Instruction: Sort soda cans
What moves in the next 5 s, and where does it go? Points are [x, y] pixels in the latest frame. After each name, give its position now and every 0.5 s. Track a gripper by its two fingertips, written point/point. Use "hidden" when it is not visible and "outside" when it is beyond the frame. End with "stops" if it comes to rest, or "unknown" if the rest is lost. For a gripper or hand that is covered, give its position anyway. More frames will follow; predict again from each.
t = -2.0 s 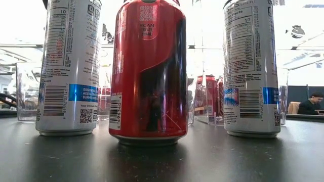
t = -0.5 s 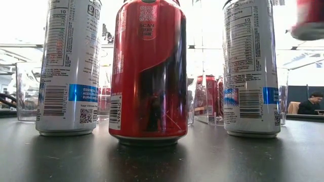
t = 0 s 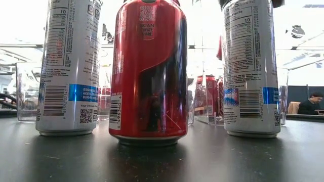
red and black cola can: [235, 38] [218, 76] [217, 86] [217, 95] stops
robot's left gripper: [104, 1]/outside [100, 10]/outside [93, 11]/outside [94, 10]/outside [94, 10]/outside [94, 10]/outside [97, 8]/outside outside outside [70, 2]/outside [71, 6]/outside
robot's right gripper: [224, 25]/[244, 34] [200, 69]/[220, 72] [203, 82]/[225, 88] [204, 88]/[225, 92] [201, 89]/[224, 93] [199, 87]/[223, 93] [208, 52]/[232, 63] [262, 9]/[290, 32] outside outside outside

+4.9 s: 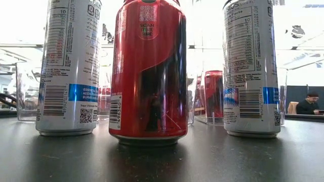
white Celsius can: [70, 63] [70, 63] [70, 63] [70, 60] [75, 43] [95, 4] hidden hidden hidden hidden hidden
robot's left gripper: [69, 5]/outside [67, 21]/outside [66, 31]/[103, 9] [65, 42]/[94, 26] [67, 23]/[91, 5] outside [154, 17]/[165, 3] [163, 58]/[169, 54] [161, 73]/[168, 70] [164, 76]/[171, 73] [164, 76]/[171, 72]

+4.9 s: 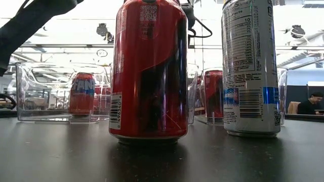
white Celsius can: [250, 66] [250, 66] [250, 66] [250, 66] [250, 66] [250, 66] [250, 66] [250, 66] [251, 66] [251, 62] [244, 35]
robot's left gripper: [164, 76]/[171, 72] [164, 75]/[172, 72] [161, 63]/[169, 59] [145, 27]/[150, 17] outside outside outside outside outside outside outside
robot's right gripper: outside outside outside outside outside outside outside outside/[256, 26] [232, 25]/[254, 48] [237, 33]/[252, 50] outside/[242, 16]

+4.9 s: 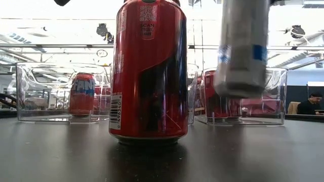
robot's right gripper: outside/[246, 22] outside [149, 9]/[162, 24] [135, 55]/[149, 61] [129, 66]/[142, 70] [129, 65]/[143, 70] [133, 49]/[147, 56] [180, 13]/[195, 21] outside outside outside

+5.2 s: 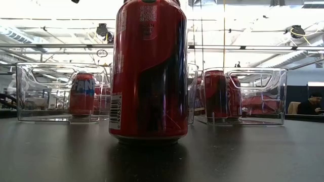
white Celsius can: hidden hidden hidden hidden [271, 23] [194, 13] hidden hidden hidden hidden hidden
robot's right gripper: outside outside outside outside outside outside/[203, 13] [178, 21]/[191, 32] [167, 53]/[179, 58] [163, 71]/[178, 73] [161, 58]/[178, 63] outside/[202, 7]

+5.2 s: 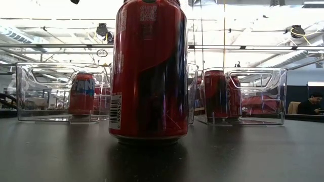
robot's right gripper: outside outside outside outside outside outside outside outside/[179, 13] outside/[178, 34] outside/[167, 37] [135, 30]/[163, 73]

